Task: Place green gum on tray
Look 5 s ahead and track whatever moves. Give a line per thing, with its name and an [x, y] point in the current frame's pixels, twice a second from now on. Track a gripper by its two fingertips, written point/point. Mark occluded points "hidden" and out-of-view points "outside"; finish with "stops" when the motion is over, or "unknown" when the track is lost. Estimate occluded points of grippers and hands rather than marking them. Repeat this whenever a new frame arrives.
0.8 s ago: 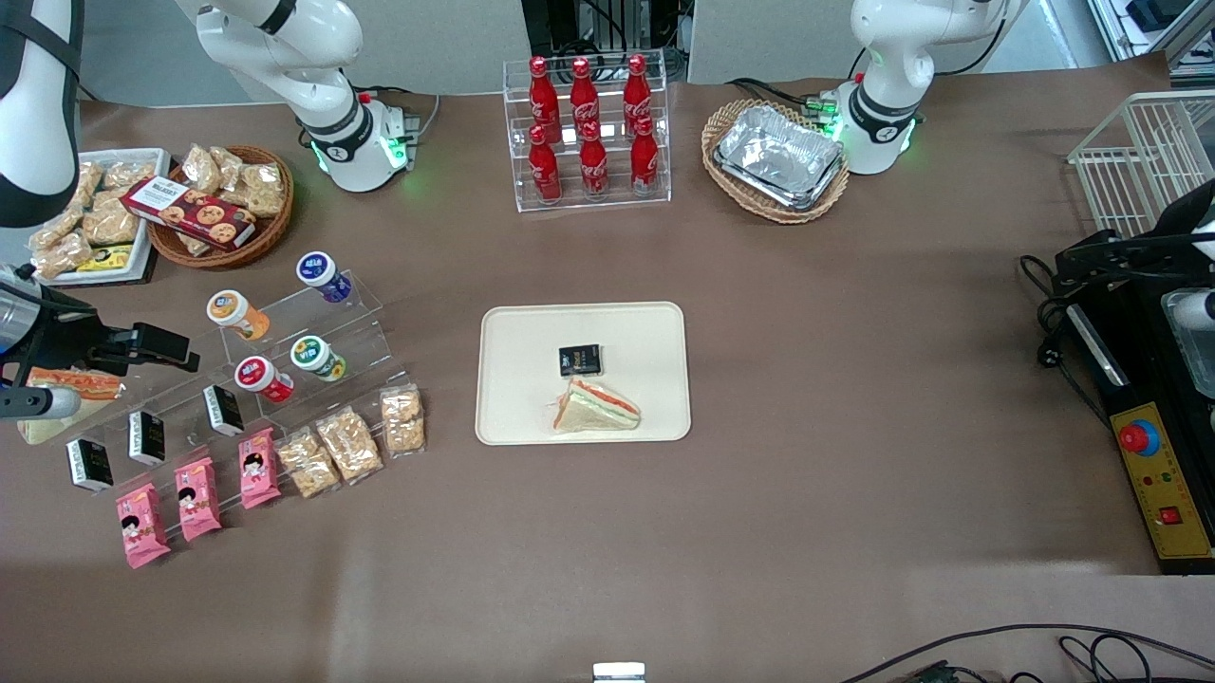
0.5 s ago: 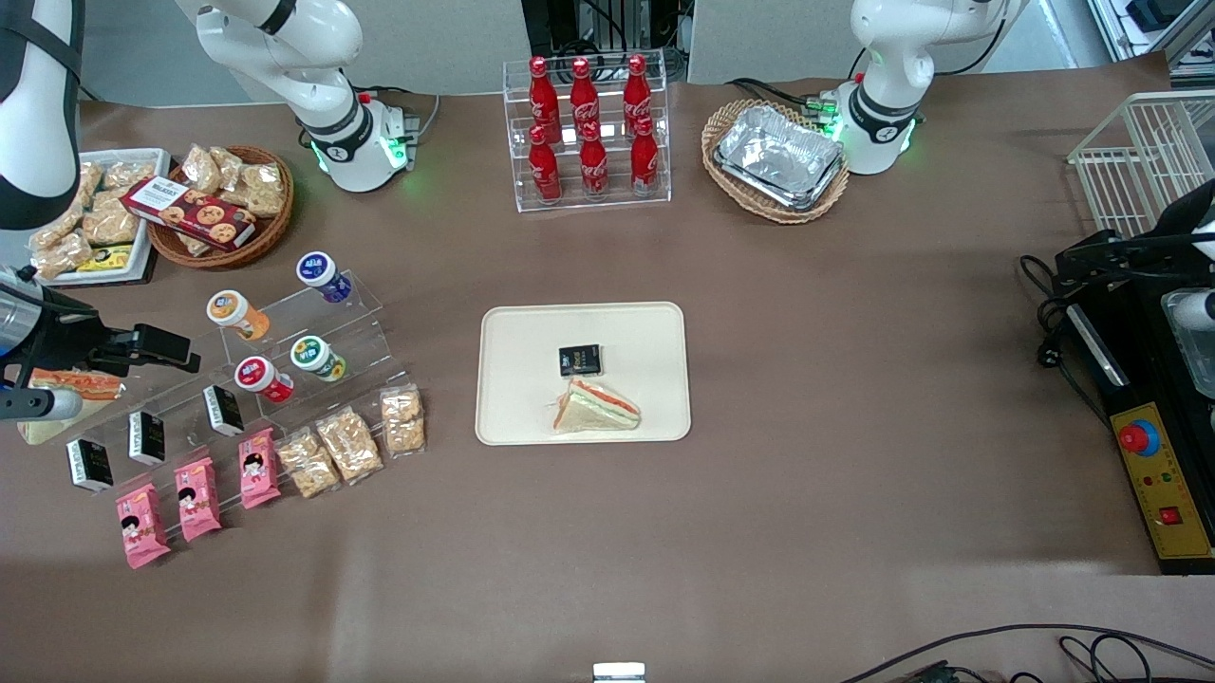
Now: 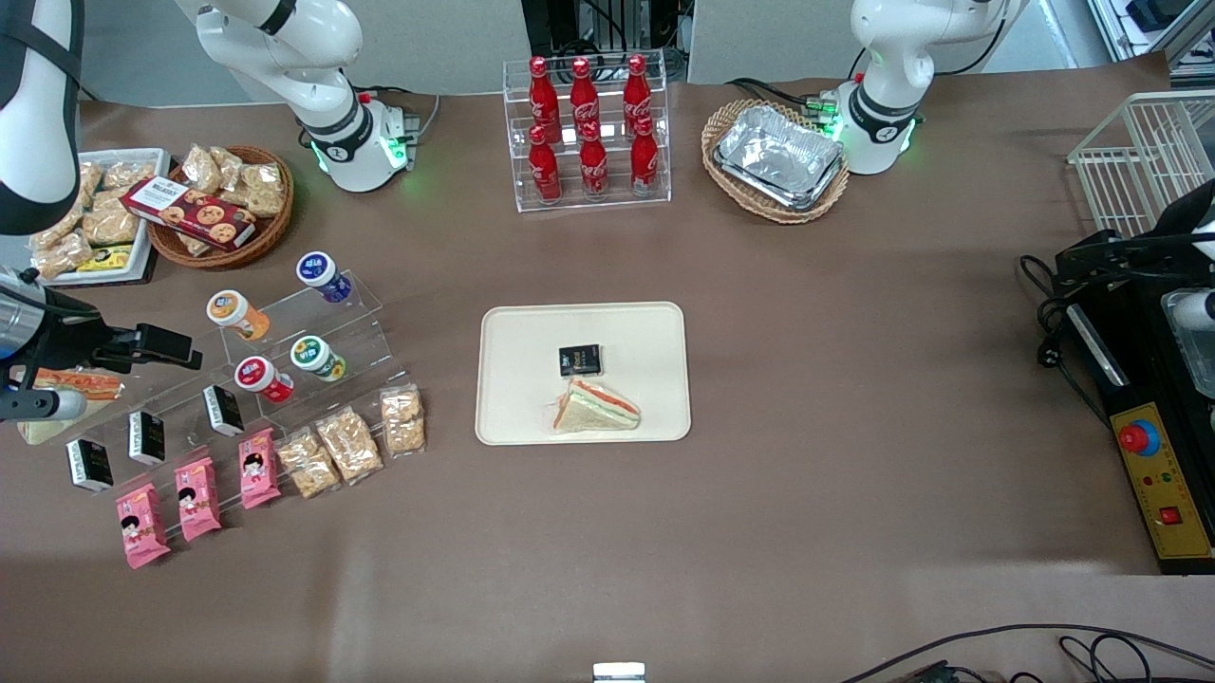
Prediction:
green gum bottle with white lid: [317, 357] [317, 357] [317, 357] [317, 357] [317, 357] [317, 357] [317, 357] [317, 357] [317, 357] [321, 359] [292, 353]
gripper: [135, 366]/[199, 363] [140, 366]/[203, 363] [162, 345]/[222, 344] [187, 320]/[245, 319] [233, 330]/[287, 328] [265, 349]/[317, 348] [283, 361]/[334, 359] [294, 357]/[344, 354] [300, 356]/[345, 353] [308, 358]/[338, 356] [274, 350]/[307, 347]

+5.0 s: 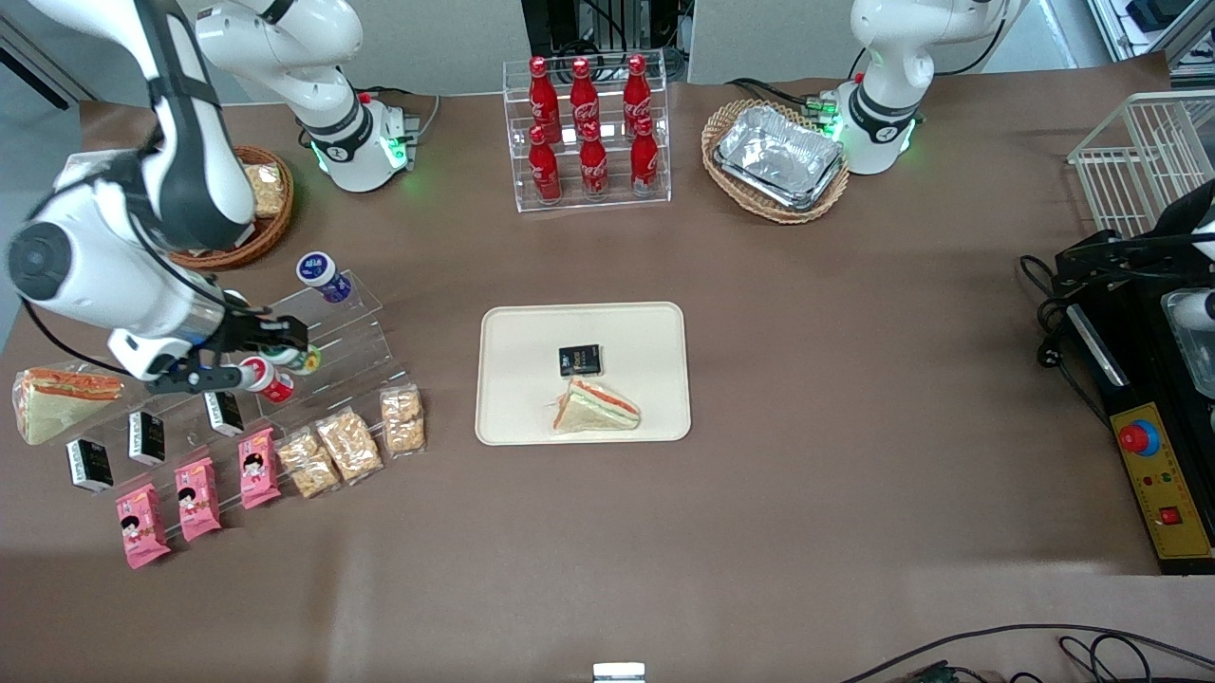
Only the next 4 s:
green gum bottle with white lid: [292, 353] [301, 329] [384, 330] [464, 349] [498, 351] stops
gripper: [274, 350]/[307, 347] [239, 320]/[276, 316] [365, 322]/[402, 322] [448, 344]/[480, 345] [484, 343]/[514, 344] [492, 346]/[522, 347] [494, 347]/[523, 349] [486, 346]/[529, 350] [448, 358]/[497, 360]

